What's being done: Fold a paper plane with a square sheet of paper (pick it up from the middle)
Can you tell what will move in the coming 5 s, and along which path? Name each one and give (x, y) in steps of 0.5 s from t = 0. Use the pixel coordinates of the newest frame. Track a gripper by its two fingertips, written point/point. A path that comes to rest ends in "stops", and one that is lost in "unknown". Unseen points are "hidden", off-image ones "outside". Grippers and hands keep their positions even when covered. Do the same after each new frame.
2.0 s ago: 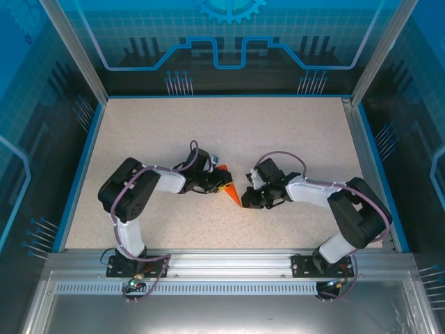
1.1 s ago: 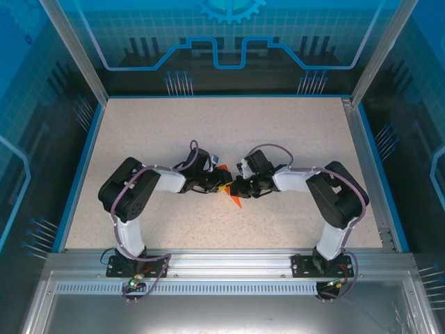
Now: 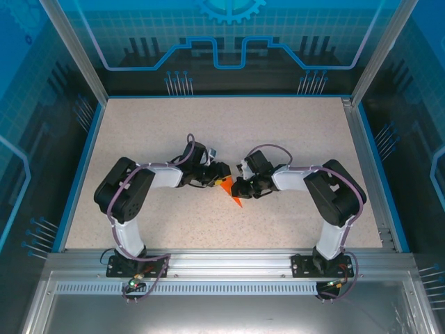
robot's left gripper: (225, 179)/(231, 175) (223, 180)/(229, 175) (214, 171)/(220, 166) (205, 164)/(212, 158) (214, 166)/(220, 162) (224, 176)/(231, 172) stops
robot's right gripper: (233, 195)/(233, 195) (233, 195)/(233, 196) (233, 196)/(234, 196) (233, 196)/(234, 196) (233, 196)/(234, 196) (233, 196)/(234, 196) (234, 195)/(235, 195) (231, 196)/(232, 196) (233, 200)/(234, 200) (234, 201)/(235, 201) (237, 205)/(238, 205)

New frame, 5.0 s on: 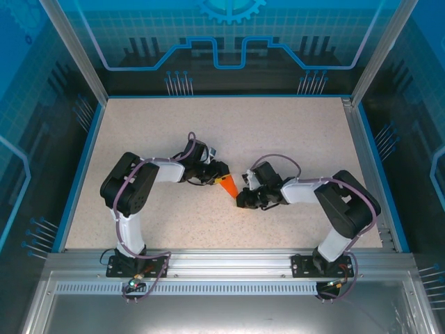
robot's left gripper: (224, 178)/(229, 175) (224, 178)/(229, 175) (224, 179)/(229, 175) (224, 178)/(229, 174) (217, 173)/(223, 169) (208, 167)/(214, 162) (207, 160)/(215, 155) (222, 180)/(230, 176) (219, 178)/(231, 174) (214, 178)/(231, 175) (213, 181)/(230, 179)
robot's right gripper: (237, 205)/(238, 205) (244, 209)/(245, 210) (231, 192)/(233, 192) (232, 195)/(234, 195) (233, 196)/(234, 196) (232, 195)/(234, 196) (231, 195)/(233, 196) (232, 197)/(234, 197) (250, 192)/(257, 193) (247, 191)/(254, 193) (244, 192)/(251, 194)

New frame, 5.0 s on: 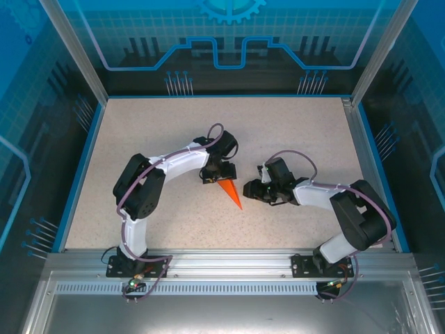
orange folded paper plane: (226, 183) (226, 183) (225, 184) (225, 184) (224, 184) (223, 184) (223, 184) (223, 184) (229, 174) (236, 173) (237, 172)
robot's left gripper: (213, 181)/(230, 179) (211, 183)/(224, 181) (208, 188)/(217, 187) (208, 187)/(216, 186) (207, 188)/(215, 187) (207, 188)/(215, 187) (207, 188)/(215, 187) (207, 188)/(215, 187) (198, 180)/(207, 177) (186, 182)/(196, 178) (184, 183)/(193, 179)
robot's right gripper: (244, 192)/(251, 194) (243, 192)/(250, 194) (233, 189)/(241, 191) (226, 189)/(234, 190) (226, 191)/(234, 191) (223, 193)/(232, 193) (224, 192)/(232, 191) (225, 194)/(232, 193) (233, 187)/(233, 187) (241, 177)/(242, 177) (239, 177)/(240, 177)

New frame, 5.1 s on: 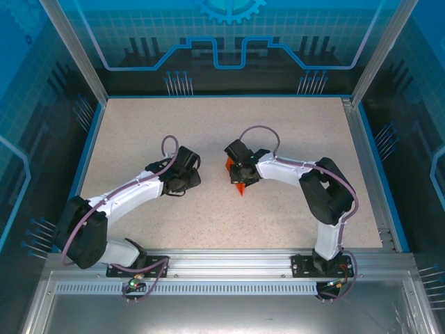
robot's left gripper: (184, 182)/(194, 179) (184, 182)/(194, 178) (184, 183)/(194, 179) (185, 183)/(194, 179) (184, 183)/(194, 179) (184, 183)/(195, 178) (181, 180)/(193, 175) (181, 181)/(193, 176) (186, 181)/(199, 176) (192, 181)/(205, 176) (192, 181)/(205, 176)
robot's right gripper: (239, 177)/(240, 177) (238, 181)/(243, 181) (234, 178)/(242, 178) (233, 178)/(242, 177) (232, 176)/(244, 176) (237, 166)/(250, 166) (247, 162)/(262, 163) (235, 172)/(247, 174) (234, 172)/(236, 172) (238, 171)/(239, 171) (238, 173)/(241, 173)

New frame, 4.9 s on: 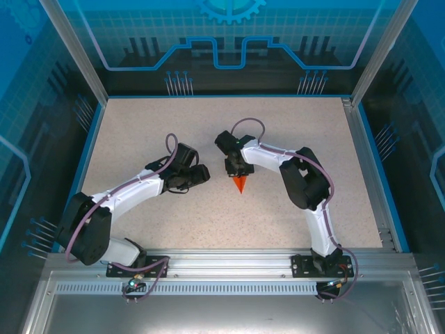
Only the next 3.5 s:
robot's left gripper: (192, 181)/(205, 176) (192, 182)/(205, 177) (191, 181)/(205, 176) (191, 181)/(204, 176) (166, 169)/(190, 161) (128, 160)/(153, 153) (139, 157)/(163, 154) (145, 158)/(168, 158)
robot's right gripper: (238, 173)/(241, 173) (236, 174)/(245, 173) (235, 173)/(247, 173) (232, 166)/(246, 165) (269, 138)/(289, 139) (303, 162)/(324, 162) (290, 156)/(308, 153) (291, 156)/(315, 155)

